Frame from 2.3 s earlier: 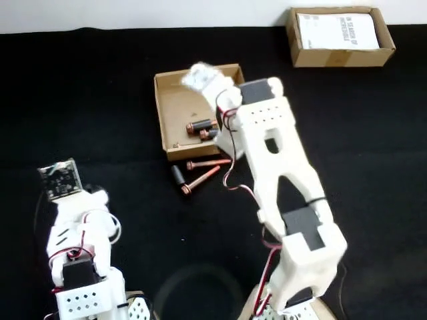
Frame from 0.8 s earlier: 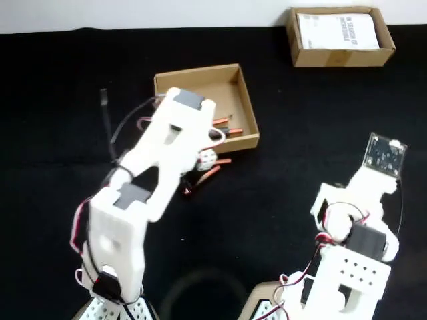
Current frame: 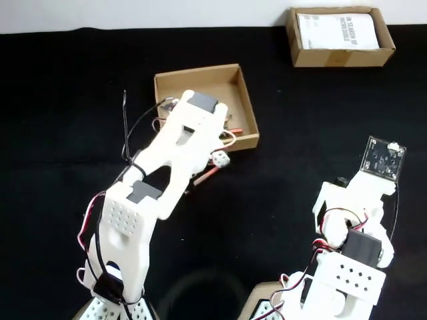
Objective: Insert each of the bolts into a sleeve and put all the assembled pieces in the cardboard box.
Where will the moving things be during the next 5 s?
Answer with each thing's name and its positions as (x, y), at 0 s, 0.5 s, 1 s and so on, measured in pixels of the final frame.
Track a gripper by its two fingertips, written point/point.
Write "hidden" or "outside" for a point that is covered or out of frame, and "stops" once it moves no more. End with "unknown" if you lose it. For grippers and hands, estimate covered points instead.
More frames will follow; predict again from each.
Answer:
open cardboard box: (206, 111) (206, 111) (205, 108) (204, 104) (203, 101) (203, 101) (203, 101) (203, 100) (204, 94) (205, 90) (207, 88)
copper bolt: (207, 163) (207, 162) (201, 158) (194, 154) (187, 149) (187, 149) (187, 149) (187, 148) (187, 144) (187, 135) (185, 120)
copper bolt: (200, 179) (199, 179) (196, 173) (193, 167) (191, 161) stops
black sleeve: (340, 185) (334, 182) (329, 181) (324, 180) (320, 179) (318, 181) (317, 183) (314, 184) (307, 186) (296, 183) (280, 176)
copper bolt with black sleeve: (206, 125) (206, 125) (204, 118) (203, 111) (202, 105) (202, 106) (202, 108) (203, 107) (203, 100) (204, 96) (206, 96)
copper bolt with black sleeve: (220, 133) (220, 133) (219, 128) (217, 121) (216, 116) (216, 118) (216, 121) (216, 122) (216, 115) (216, 111) (217, 110)
left gripper: (188, 165)/(207, 172) (187, 163)/(206, 171) (175, 156)/(194, 164) (162, 148)/(180, 155) (150, 141)/(167, 147) (157, 141)/(175, 148) (163, 141)/(184, 149) (168, 140)/(189, 148) (169, 136)/(185, 144) (171, 129)/(184, 135) (174, 118)/(185, 120)
right gripper: (334, 183)/(347, 187) (327, 180)/(340, 184) (322, 180)/(336, 183) (318, 180)/(331, 183) (313, 179)/(327, 182) (312, 181)/(325, 184) (310, 183)/(323, 185) (307, 185)/(320, 187) (300, 187)/(314, 188) (289, 185)/(303, 184) (272, 177)/(287, 177)

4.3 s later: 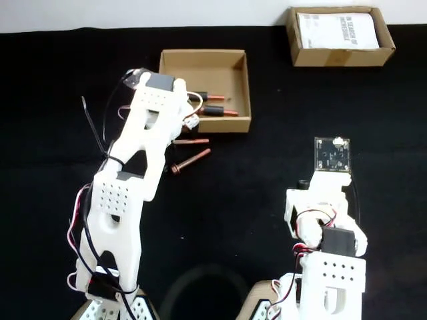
copper bolt: (187, 142) (186, 127) (184, 111) (190, 85) (203, 52) (189, 80) hidden (187, 199) (187, 198) (187, 194) (187, 191)
black sleeve: (304, 187) (287, 179) (271, 172) (261, 163) (255, 155) (252, 155) (253, 160) (257, 161) (262, 160) (265, 160) (269, 159)
left gripper: (169, 135)/(183, 142) (173, 123)/(185, 127) (176, 111)/(186, 111) (185, 87)/(194, 87) (197, 54)/(208, 57) (184, 82)/(194, 86) (174, 148)/(183, 151) (182, 185)/(190, 188) (186, 191)/(194, 194) (186, 187)/(194, 191) (187, 184)/(194, 188)
right gripper: (297, 188)/(310, 188) (280, 181)/(294, 180) (263, 174)/(279, 172) (252, 165)/(269, 164) (246, 156)/(263, 154) (243, 156)/(260, 155) (243, 161)/(261, 159) (248, 161)/(265, 160) (252, 161)/(270, 159) (256, 160)/(273, 159) (260, 160)/(277, 159)

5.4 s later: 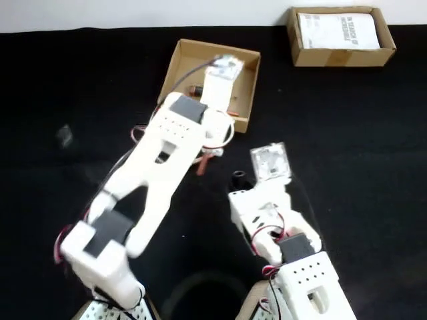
copper bolt: (207, 155) (226, 135) (237, 141) (237, 145) (238, 148) (240, 157) (243, 166) (250, 138) (256, 109) hidden hidden
black sleeve: (239, 180) (233, 175) hidden hidden hidden hidden (244, 171) (250, 139) (256, 108) hidden hidden
left gripper: (206, 148)/(213, 151) (223, 133)/(232, 136) (233, 138)/(242, 140) (233, 141)/(243, 143) (234, 145)/(244, 147) (224, 151)/(249, 158) (214, 157)/(255, 169) (139, 171)/(186, 167) (63, 182)/(106, 163) (49, 173)/(56, 167) (54, 184)/(61, 180)
right gripper: (232, 182)/(247, 179) (225, 178)/(241, 175) (225, 178)/(241, 175) (228, 177)/(244, 174) (231, 176)/(247, 173) (233, 174)/(249, 172) (236, 173)/(252, 170) (242, 142)/(258, 138) (244, 109)/(258, 103) (226, 97)/(228, 83) (215, 101)/(217, 88)

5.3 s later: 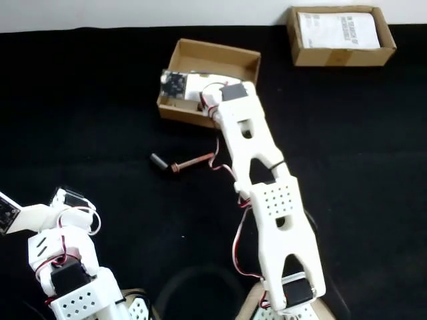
copper bolt: hidden hidden (202, 69) (205, 76) (208, 83) stops
black sleeve: hidden hidden (197, 69) (201, 77) (204, 84) (206, 87) (206, 87) hidden hidden (206, 87) (206, 87)
black sleeve: (159, 162) (159, 162) (159, 162) hidden hidden hidden hidden hidden hidden hidden (346, 207)
left gripper: (57, 191)/(64, 188) (57, 191)/(64, 188) (57, 191)/(64, 188) (57, 191)/(64, 188) (57, 191)/(64, 188) (57, 191)/(64, 188) (57, 191)/(64, 188) (71, 192)/(79, 189) (94, 194)/(103, 189) (118, 190)/(129, 186) (135, 186)/(147, 182)
right gripper: (208, 103)/(210, 91) (193, 104)/(203, 86) (170, 117)/(191, 103) (163, 137)/(183, 123) (157, 156)/(174, 143) (152, 165)/(168, 152) (153, 164)/(166, 154) (181, 130)/(195, 123) (225, 76)/(242, 71) (282, 172)/(299, 170) (335, 203)/(352, 207)

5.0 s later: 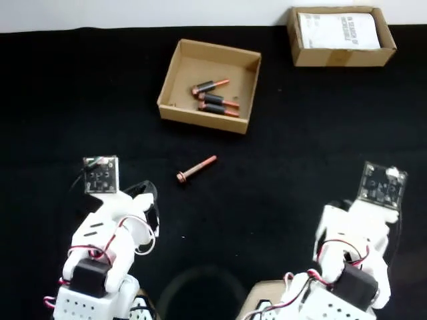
copper bolt: (196, 169) (198, 166) (201, 163) (200, 154) (197, 137) (195, 132) (195, 133) (194, 135) (191, 138) (182, 137) (169, 128)
black sleeve: (346, 207) (349, 214) (352, 222) (354, 225) (354, 225) (351, 223) (346, 220) (341, 217) (336, 212) (319, 200) (288, 179)
left gripper: (135, 186)/(147, 182) (156, 181)/(171, 178) (177, 177)/(194, 174) (185, 163)/(202, 161) (174, 142)/(190, 137) (171, 134)/(187, 129) (175, 134)/(188, 129) (178, 133)/(190, 128) (179, 133)/(189, 129) (175, 129)/(184, 127) (164, 120)/(173, 119)
right gripper: (335, 203)/(352, 207) (340, 211)/(355, 216) (345, 219)/(358, 225) (347, 222)/(360, 228) (347, 222)/(360, 228) (344, 220)/(357, 225) (339, 217)/(353, 222) (334, 215)/(349, 219) (328, 210)/(343, 214) (311, 198)/(327, 201) (278, 176)/(296, 177)

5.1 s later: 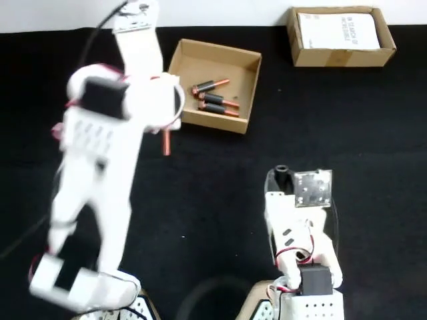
copper bolt: (166, 127) (137, 163) (155, 142) (181, 118) (234, 94) (247, 113) (257, 122) (259, 122) (258, 124) (252, 129) (243, 137)
black sleeve: (282, 175) (266, 179) (264, 169) (263, 161) (262, 161) (262, 161) (262, 162) (262, 164) (262, 164) (261, 166) (260, 169)
left gripper: (161, 118)/(171, 118) (133, 158)/(143, 159) (149, 135)/(159, 135) (173, 110)/(183, 109) (226, 86)/(236, 86) (242, 105)/(252, 105) (253, 115)/(262, 114) (254, 115)/(264, 115) (253, 117)/(263, 116) (247, 121)/(257, 121) (237, 128)/(248, 129)
right gripper: (272, 172)/(290, 173) (256, 177)/(274, 175) (254, 165)/(272, 162) (253, 156)/(271, 153) (252, 156)/(270, 153) (252, 156)/(270, 153) (252, 157)/(270, 153) (252, 158)/(270, 155) (252, 159)/(270, 156) (251, 161)/(269, 158) (250, 163)/(268, 160)

